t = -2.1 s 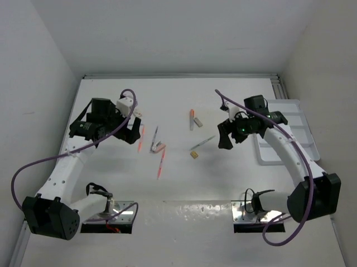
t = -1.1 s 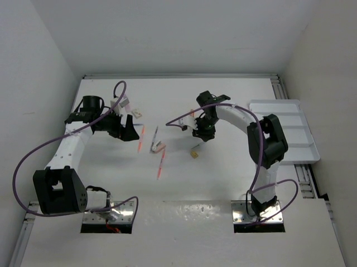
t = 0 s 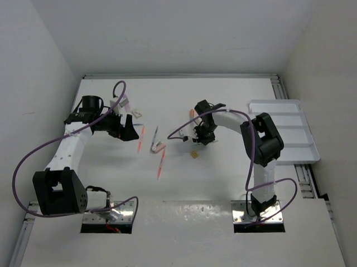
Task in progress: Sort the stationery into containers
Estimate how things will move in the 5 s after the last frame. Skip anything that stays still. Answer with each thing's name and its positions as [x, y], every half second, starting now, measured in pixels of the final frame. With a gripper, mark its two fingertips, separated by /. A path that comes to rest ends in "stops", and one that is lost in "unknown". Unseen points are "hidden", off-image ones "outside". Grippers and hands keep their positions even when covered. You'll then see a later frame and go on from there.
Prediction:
green-grey pen: [204, 143] hidden hidden hidden hidden [267, 107] hidden hidden hidden hidden [267, 107]
blue pen: [132, 125] [132, 125] [132, 125] [132, 125] [132, 125] [132, 125] [132, 125] [131, 125] [130, 123] [135, 108] [147, 91]
robot's left gripper: [126, 131]/[139, 137] [125, 129]/[138, 136] [126, 128]/[139, 134] [127, 128]/[139, 134] [125, 127]/[137, 132] [113, 121]/[123, 129] [121, 116]/[124, 121] [126, 123]/[127, 127] [126, 126]/[126, 127] [131, 108]/[132, 108] [153, 101]/[154, 101]
robot's right gripper: [205, 143]/[205, 143] [235, 119]/[235, 118] [265, 103]/[265, 102] [269, 104]/[269, 104] [269, 105]/[270, 100] [245, 103]/[253, 90] [217, 119]/[227, 112] [215, 120]/[224, 115] [212, 121]/[221, 116] [209, 100]/[218, 99] [167, 84]/[173, 82]

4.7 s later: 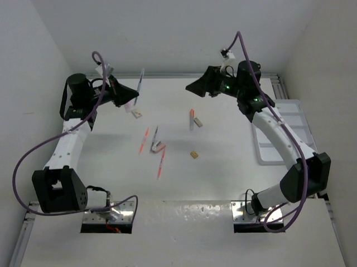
blue pen: [139, 88] [152, 93] [157, 95] [157, 95] [160, 99] [161, 100] [165, 103] [231, 92] [264, 91] [267, 99] [267, 109]
orange pen: [144, 141] [147, 142] [150, 142] stops
robot's left gripper: [138, 93]/[139, 93] [157, 99]/[157, 99] [157, 100]/[158, 100] [158, 100]/[158, 101] [160, 104]/[160, 104] [160, 105]/[161, 105] [159, 104]/[161, 106] [138, 100]/[144, 105] [137, 107]/[143, 111] [137, 108]/[142, 111] [135, 109]/[142, 113]
robot's right gripper: [188, 86]/[196, 85] [162, 88]/[166, 87] [156, 96]/[159, 94] [154, 98]/[156, 97] [155, 96]/[157, 95] [158, 94]/[161, 93] [160, 95]/[161, 95] [231, 87]/[231, 87] [257, 90]/[258, 90] [264, 99]/[264, 98] [265, 109]/[267, 102]

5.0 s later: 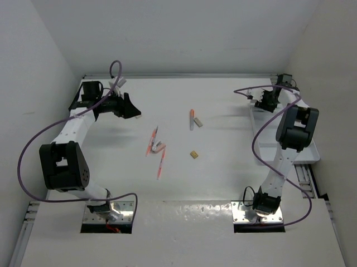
orange pen: [151, 142] [151, 142] [151, 142] [151, 142] [150, 141] [149, 130] [158, 112] [172, 106] [174, 107] [230, 90] [263, 96]
robot's left gripper: [135, 109]/[142, 113] [147, 132]/[152, 135] [143, 141]/[146, 142] [146, 142]/[151, 144] [147, 143]/[151, 146] [145, 142]/[146, 143] [162, 105]/[163, 106] [173, 111]/[173, 111] [171, 112]/[174, 113] [152, 108]/[163, 113] [150, 110]/[160, 116]
robot's right gripper: [265, 109]/[267, 102] [257, 92]/[265, 86] [236, 112]/[244, 108] [235, 114]/[242, 111] [235, 115]/[242, 112] [231, 113]/[237, 110] [190, 92]/[194, 93] [172, 88]/[174, 88] [172, 93]/[172, 93] [229, 81]/[229, 81] [254, 93]/[254, 93]

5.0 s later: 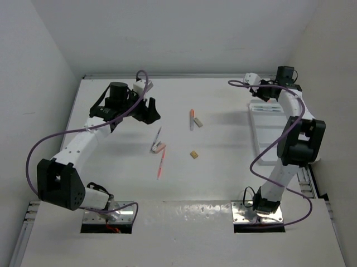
orange pen: [266, 97] [264, 103] [265, 104] [266, 105] [266, 105] hidden hidden [266, 105] stops
pink-orange pen: [161, 164] [161, 164] [161, 164] [161, 164] [161, 163] [163, 163] [177, 124] [185, 117] stops
robot's left gripper: [150, 110]/[160, 116] [149, 114]/[159, 120] [149, 126]/[160, 131] [155, 146]/[164, 150] [158, 160]/[164, 163] [167, 160]/[167, 160] [180, 122]/[181, 123] [187, 111]/[188, 111] [187, 109]/[187, 109] stops
robot's right gripper: [254, 93]/[254, 93] [257, 99]/[257, 98] [257, 102]/[258, 97] [238, 93]/[246, 87] [234, 100]/[242, 96] [231, 103]/[238, 101] [220, 99]/[227, 97] [194, 91]/[198, 90] [185, 96]/[187, 96] [184, 97]/[185, 97] [182, 101]/[183, 101]

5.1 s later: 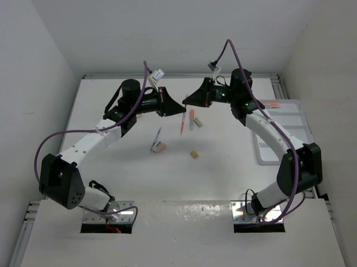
pink-orange pen: [184, 115] [225, 94] [266, 90] [266, 98] [266, 103] [266, 104] [266, 104] [266, 104] hidden hidden [266, 104]
grey-violet pen: [156, 140] [156, 140] [156, 140] [156, 140] [156, 140] [156, 140] [156, 140] [155, 139] [153, 134] [157, 123] [168, 110]
robot's left gripper: [185, 108]/[185, 108] [160, 104]/[173, 109] [142, 102]/[157, 108] [136, 107]/[152, 112] [135, 112]/[150, 116] [140, 124]/[150, 128] [149, 130]/[156, 133] [154, 136]/[160, 139] [150, 139]/[152, 139] [159, 119]/[159, 119] [170, 109]/[170, 110]
robot's right gripper: [183, 101]/[183, 101] [215, 83]/[215, 83] [259, 85]/[260, 84] [259, 91]/[259, 90] [260, 101]/[262, 96] [251, 97]/[256, 92] [230, 99]/[237, 100] [226, 99]/[233, 100] [224, 103]/[230, 103] [200, 102]/[205, 102] [177, 92]/[181, 91]

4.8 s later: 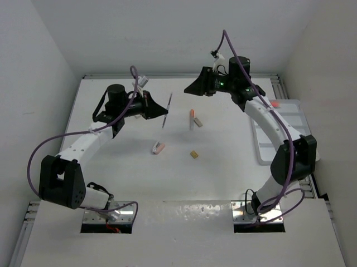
grey-violet pen: [167, 110] [170, 111] [173, 111] [239, 92] [263, 94] [265, 101] [265, 106] hidden hidden hidden [265, 108]
purple highlighter: hidden hidden hidden hidden hidden hidden [126, 103] [126, 103] [126, 103] [122, 101] [139, 98]
robot's left gripper: [167, 111]/[168, 111] [172, 109]/[172, 109] [169, 109]/[174, 111] [156, 107]/[164, 111] [155, 107]/[163, 111] [154, 112]/[163, 115] [133, 106]/[150, 107] [116, 97]/[129, 95] [119, 106]/[131, 104] [122, 105]/[126, 104] [139, 91]/[142, 91]
robot's right gripper: [185, 90]/[190, 90] [173, 94]/[176, 94] [174, 95]/[174, 95] [239, 80]/[239, 80] [260, 92]/[260, 92] [260, 96]/[260, 96] [259, 103]/[260, 99] [236, 97]/[241, 94] [226, 109]/[232, 108] [217, 105]/[224, 105] [191, 83]/[200, 85]

